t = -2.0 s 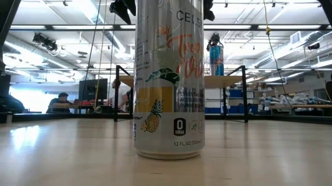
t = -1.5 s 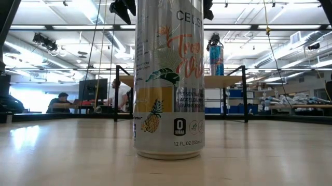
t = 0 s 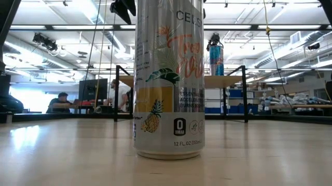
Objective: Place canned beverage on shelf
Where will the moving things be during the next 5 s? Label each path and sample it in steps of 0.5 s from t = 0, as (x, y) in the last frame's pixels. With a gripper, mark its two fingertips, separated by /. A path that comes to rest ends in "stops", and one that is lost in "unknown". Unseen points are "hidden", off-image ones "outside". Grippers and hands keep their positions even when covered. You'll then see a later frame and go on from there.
robot's left gripper: (129, 24)/(134, 16) (129, 24)/(134, 16) (129, 25)/(134, 17) (124, 27)/(130, 20) (117, 11)/(122, 3) (103, 19)/(110, 12) (90, 25)/(96, 17) (89, 29)/(94, 19) (90, 38)/(94, 28) (93, 43)/(97, 35) (93, 43)/(97, 35)
robot's right gripper: (175, 8)/(179, 19) (174, 6)/(181, 23) outside/(164, 0) (157, 1)/(162, 11) (155, 2)/(161, 11) (156, 6)/(164, 15) outside/(158, 7) (149, 7)/(153, 15) (145, 20)/(149, 28) (144, 25)/(146, 33) (143, 31)/(145, 39)

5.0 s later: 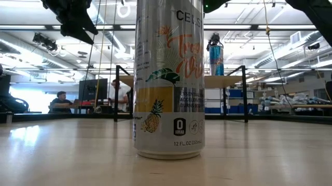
robot's right gripper: (143, 31)/(145, 39) (143, 33)/(145, 38) (152, 28)/(156, 33) (163, 36)/(169, 41) (160, 43)/(168, 47) (162, 45)/(170, 48) (163, 46)/(172, 50) (161, 46)/(170, 51) (164, 38)/(173, 43) (175, 14)/(182, 22) outside/(188, 14)

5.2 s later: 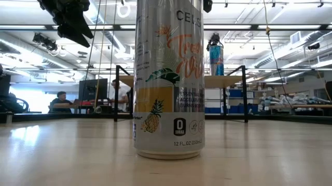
robot's left gripper: (89, 46)/(93, 38) (89, 46)/(92, 39) (87, 48)/(89, 41) (86, 49)/(88, 41) (86, 49)/(88, 42) (86, 49)/(88, 42) (86, 49)/(88, 42) (86, 49)/(88, 42) (86, 49)/(88, 42) (84, 50)/(86, 43) (83, 51)/(85, 44)
robot's right gripper: outside/(186, 11) (182, 3)/(184, 20) (178, 1)/(179, 22) (172, 19)/(176, 40) (172, 31)/(176, 48) (171, 43)/(176, 56) (162, 60)/(169, 70) (163, 60)/(168, 70) (163, 58)/(168, 67) (180, 33)/(182, 43) (206, 20)/(208, 28)

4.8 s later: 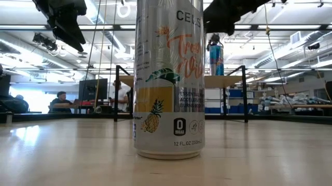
blue beverage can: hidden (213, 45) (218, 49) (221, 54) stops
robot's right gripper: (197, 22)/(199, 31) (215, 25)/(217, 31) (216, 28)/(219, 33) (220, 35)/(222, 39) (220, 38)/(222, 43) (220, 38)/(223, 44) (220, 39)/(223, 44) (217, 28)/(221, 33) (216, 18)/(218, 25) (222, 20)/(222, 30) (224, 37)/(224, 41)

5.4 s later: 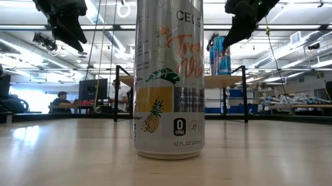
robot's left gripper: (83, 51)/(86, 43) (83, 51)/(86, 43) (83, 51)/(86, 43) (83, 51)/(86, 43) (83, 51)/(86, 43) (77, 41)/(72, 24) (73, 23)/outside (69, 23)/outside outside outside outside
robot's right gripper: (223, 45)/(224, 47) (224, 47)/(225, 48) (226, 50)/(227, 51) (227, 42)/(227, 44) (227, 31)/(227, 33) (227, 31)/(227, 33) (227, 31)/(227, 33) (226, 32)/(227, 34) (226, 30)/(227, 33) (227, 23)/(228, 27) (223, 25)/(224, 30)

